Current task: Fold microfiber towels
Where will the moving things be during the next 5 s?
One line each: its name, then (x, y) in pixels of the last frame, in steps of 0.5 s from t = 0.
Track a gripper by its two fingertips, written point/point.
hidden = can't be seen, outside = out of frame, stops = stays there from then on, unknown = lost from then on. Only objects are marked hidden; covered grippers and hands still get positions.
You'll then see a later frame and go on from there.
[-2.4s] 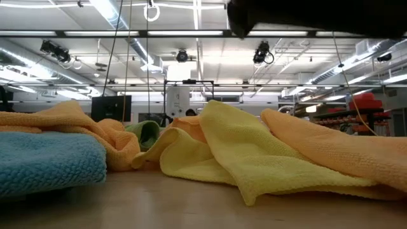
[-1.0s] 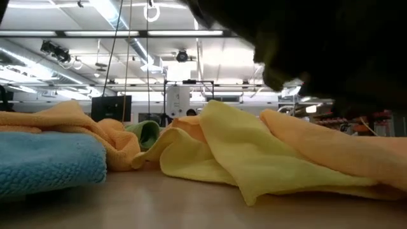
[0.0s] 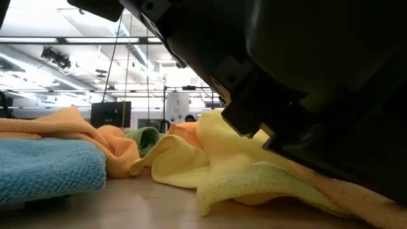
light orange microfiber towel: (356, 177) (356, 177) (353, 176) (353, 169) (353, 169) (353, 167) (354, 161) (358, 153) (366, 135) (369, 122) (368, 116)
yellow microfiber towel: (234, 164) (234, 164) (232, 163) (231, 157) (232, 157) (235, 158) (243, 160) (247, 162) stops
robot's right gripper: (339, 156)/(329, 149) (329, 155)/(324, 150) (382, 103)/(365, 106) outside outside outside outside outside outside outside outside

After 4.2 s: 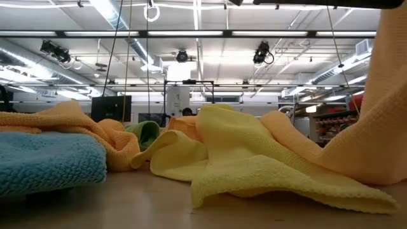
light orange microfiber towel: (370, 126) (369, 120) (367, 114) (366, 109) (361, 100) (359, 82) (353, 90) (311, 104) (302, 102) stops
robot's left gripper: outside outside outside (392, 10)/outside outside outside outside outside outside outside outside

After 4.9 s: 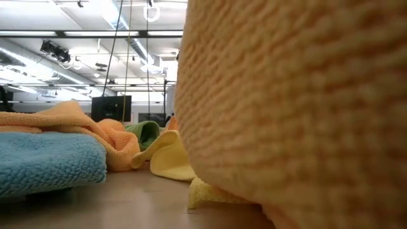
light orange microfiber towel: (301, 102) (300, 102) (300, 102) (300, 102) (299, 102) (350, 111) hidden hidden hidden (331, 135) (334, 140)
robot's left gripper: outside outside outside outside outside outside outside outside (261, 55)/(262, 55) (241, 59)/(243, 59) (218, 104)/(219, 105)
robot's right gripper: outside outside outside outside outside outside outside outside (351, 71)/(349, 71) (339, 72)/(338, 72) (335, 91)/(333, 90)

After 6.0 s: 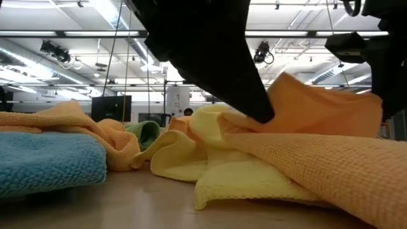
light orange microfiber towel: (340, 150) (343, 163) (342, 166) (340, 167) (337, 167) (331, 169) (331, 169) (331, 169) (331, 173) stops
yellow microfiber towel: (245, 163) (244, 163) (242, 163) (240, 163) (239, 163) (233, 165) stops
robot's left gripper: (268, 117)/(271, 117) (279, 146)/(282, 147) (274, 161)/(277, 163) (262, 144)/(265, 146) (253, 149)/(255, 151) (239, 157)/(240, 162) (256, 113)/(263, 110) (285, 148)/(304, 164) (293, 149)/(310, 165) (327, 91)/(360, 91) (234, 110)/(238, 118)
robot's right gripper: (380, 121)/(374, 120) outside/(404, 139) outside outside outside outside outside outside outside/(405, 77) outside outside/(384, 105)

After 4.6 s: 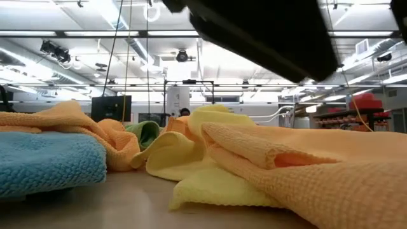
light orange microfiber towel: (331, 173) (331, 173) (331, 173) (331, 173) (331, 173) (327, 169) (320, 162) (316, 160) (301, 154) (300, 147) (304, 147)
yellow microfiber towel: (232, 166) (232, 166) (232, 166) (232, 167) (232, 168) (231, 167) (229, 165) (227, 165) (221, 164) (222, 163) (226, 162)
deeper orange microfiber towel: (186, 132) (186, 132) (186, 132) hidden hidden hidden (187, 123) (185, 125) (182, 126) stops
robot's left gripper: (302, 78)/(326, 76) (222, 121)/(224, 130) (212, 132)/(216, 129) (223, 142)/(234, 122) (230, 160)/(237, 140) (238, 138)/(239, 135) (230, 111)/(230, 110) (229, 106)/(229, 102) (206, 102)/(206, 95) (233, 85)/(233, 56) (241, 94)/(250, 41)
robot's right gripper: outside outside/(379, 107) (376, 92)/(347, 98) (378, 92)/(331, 107) (369, 140)/(330, 149) (381, 115)/(333, 130) (399, 51)/(335, 83) outside/(361, 83) outside/(359, 172) outside/(359, 156) outside/(391, 169)

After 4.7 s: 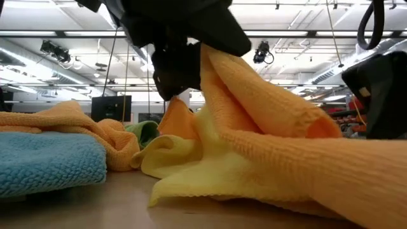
light orange microfiber towel: (305, 145) (303, 149) (299, 153) (296, 156) (299, 156) (308, 117) (307, 107) (299, 116) (289, 124) (289, 126) (289, 128)
yellow microfiber towel: (226, 162) (226, 162) (226, 162) (218, 162) (225, 163) (224, 162) (223, 162) stops
robot's left gripper: (240, 93)/(247, 50) (242, 98)/(251, 59) (239, 93)/(245, 54) (242, 96)/(250, 60) (238, 97)/(245, 69) (241, 52)/(241, 50) (239, 21)/(239, 18) (217, 32)/(216, 28) (212, 45)/(210, 41) (207, 54)/(204, 49) (212, 55)/(208, 49)
robot's right gripper: outside/(370, 141) outside/(379, 164) outside/(325, 160) outside/(329, 186) (389, 41)/(317, 53) (367, 64)/(318, 63) (299, 41)/(249, 57) (348, 87)/(265, 112) outside/(338, 131) outside/(405, 132) outside/(368, 145)

